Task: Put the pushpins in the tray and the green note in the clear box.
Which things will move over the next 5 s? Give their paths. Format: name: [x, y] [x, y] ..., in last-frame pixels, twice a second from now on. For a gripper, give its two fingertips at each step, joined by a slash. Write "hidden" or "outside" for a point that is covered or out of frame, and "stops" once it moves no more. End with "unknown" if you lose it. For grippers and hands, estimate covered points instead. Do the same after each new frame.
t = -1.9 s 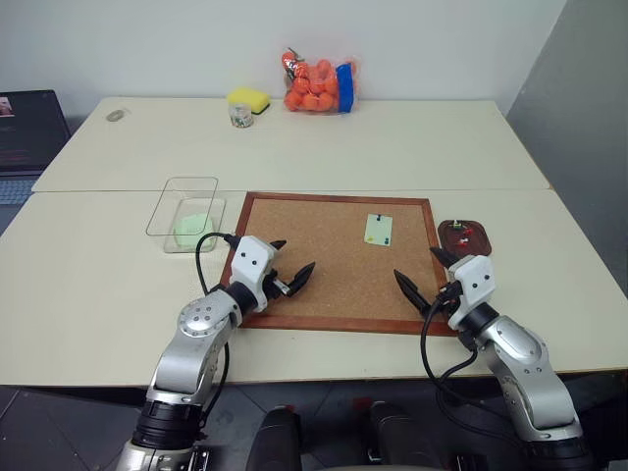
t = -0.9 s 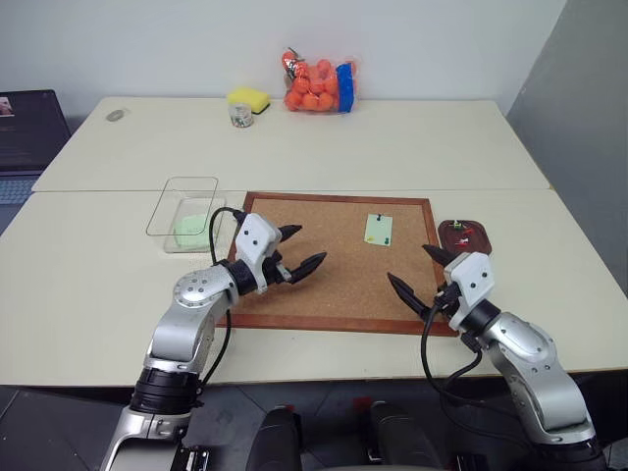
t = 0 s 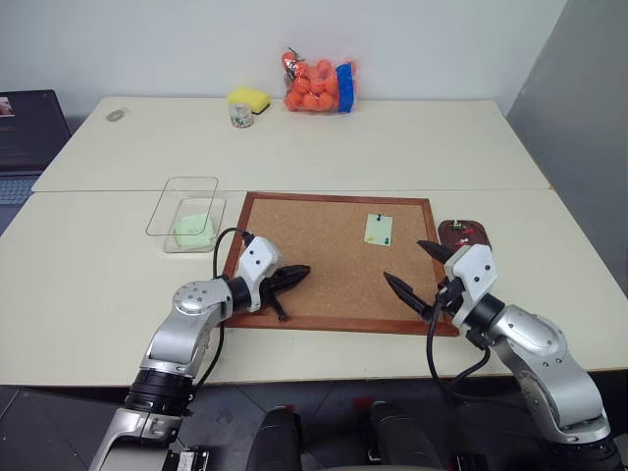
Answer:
blue pushpin: [379, 217] [379, 217] hidden hidden hidden hidden hidden hidden hidden hidden [461, 245]
right gripper: [384, 272]/[417, 241] [379, 228]/[416, 211] [368, 218]/[395, 206] [374, 217]/[388, 211] [377, 217]/[383, 214] [377, 195]/[381, 192] [439, 212]/[443, 209] [457, 232]/[461, 229] [458, 236]/[468, 230] [428, 231]/[445, 221] [396, 236]/[411, 229]

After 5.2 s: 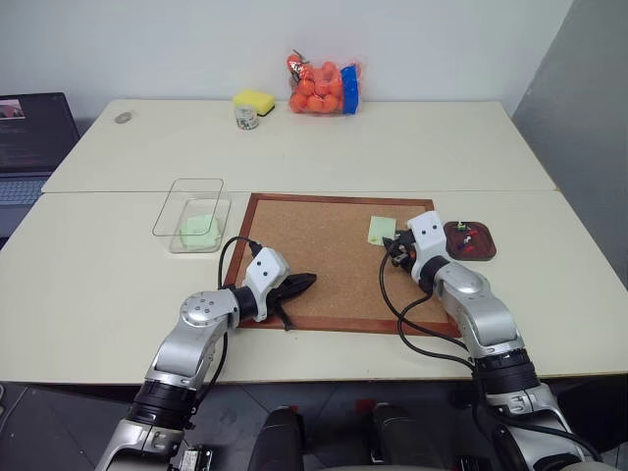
green pushpin: [390, 241] [393, 234] [397, 224] [428, 218] [454, 255] [452, 266] [453, 268] [453, 269] hidden [453, 269] [453, 269]
right gripper: [383, 238]/[397, 232] [389, 232]/[398, 228] [395, 224]/[399, 221] [427, 218]/[431, 215] [454, 254]/[460, 249] [458, 249]/[468, 240] [458, 239]/[468, 232] [442, 231]/[455, 224] [375, 235]/[398, 223] [362, 238]/[384, 227] [365, 241]/[381, 234]

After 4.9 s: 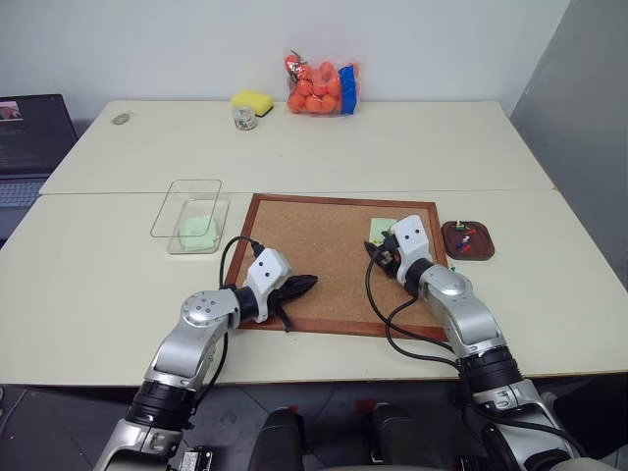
green paper note: [384, 233] [384, 233] [384, 225] [385, 218] [388, 213] [384, 215] [380, 217] [375, 219] [363, 224] [354, 226] [360, 220]
yellow pushpin: [375, 241] [375, 241] [375, 233] [376, 225] [378, 219] [372, 220] [366, 222] [368, 219] [395, 202] [423, 194] hidden
left gripper: [317, 276]/[318, 280] [317, 277]/[318, 280] [318, 254]/[326, 263] [319, 232]/[335, 246] [324, 214]/[347, 233] [342, 210]/[358, 223] [360, 206]/[369, 213] [368, 206]/[372, 208] [357, 208]/[361, 210] [352, 209]/[356, 211] [359, 204]/[363, 206]
right gripper: [363, 241]/[382, 233] [372, 241]/[376, 237] [373, 233]/[376, 229] [373, 225]/[377, 221] [375, 219]/[379, 215] [369, 221]/[373, 217] [363, 223]/[367, 219] [366, 221]/[369, 216] [393, 203]/[397, 199] [423, 198]/[427, 194] [437, 212]/[441, 209]

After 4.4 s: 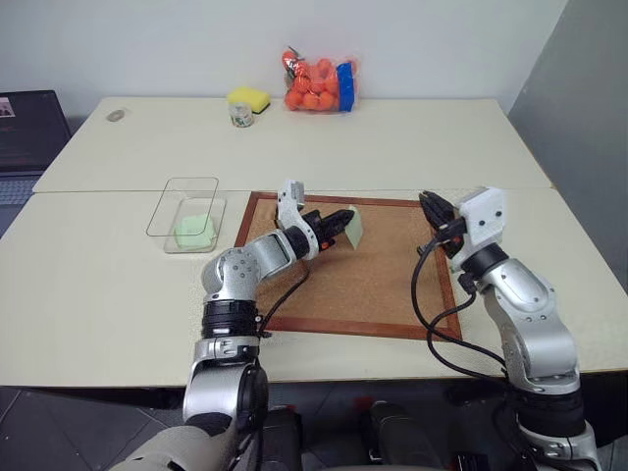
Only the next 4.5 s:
green paper note: [353, 227] [359, 221] [364, 215] [334, 211] [253, 207] [193, 208] [194, 214] [197, 213] [200, 211] [203, 208]
left gripper: [350, 210]/[354, 212] [358, 205]/[361, 207] [365, 199]/[368, 202] [333, 194]/[337, 197] [244, 186]/[251, 189] [159, 188]/[174, 184] [150, 187]/[165, 184] [143, 186]/[177, 174] [157, 196]/[196, 185] [170, 205]/[216, 197]
right gripper: [420, 195]/[424, 191] [434, 210]/[438, 206] [448, 224]/[453, 220] [425, 232]/[437, 219] [358, 231]/[377, 204] [308, 237]/[327, 203] [304, 241]/[323, 205] stops

